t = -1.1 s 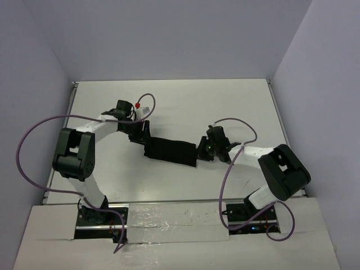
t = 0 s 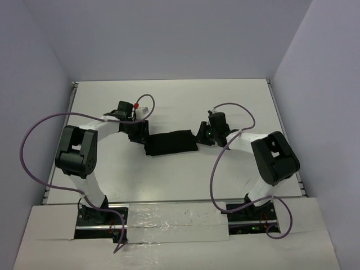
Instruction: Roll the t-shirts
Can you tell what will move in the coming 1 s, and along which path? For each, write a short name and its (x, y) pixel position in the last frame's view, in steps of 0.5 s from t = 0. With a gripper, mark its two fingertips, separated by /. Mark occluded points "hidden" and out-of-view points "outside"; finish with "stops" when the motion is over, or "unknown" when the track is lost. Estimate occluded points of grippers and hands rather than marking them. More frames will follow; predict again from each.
robot's left gripper: (145, 143)/(151, 143) (136, 127)/(150, 129) (87, 128)/(105, 124)
robot's right gripper: (194, 140)/(198, 141) (211, 120)/(223, 123) (243, 112)/(257, 121)

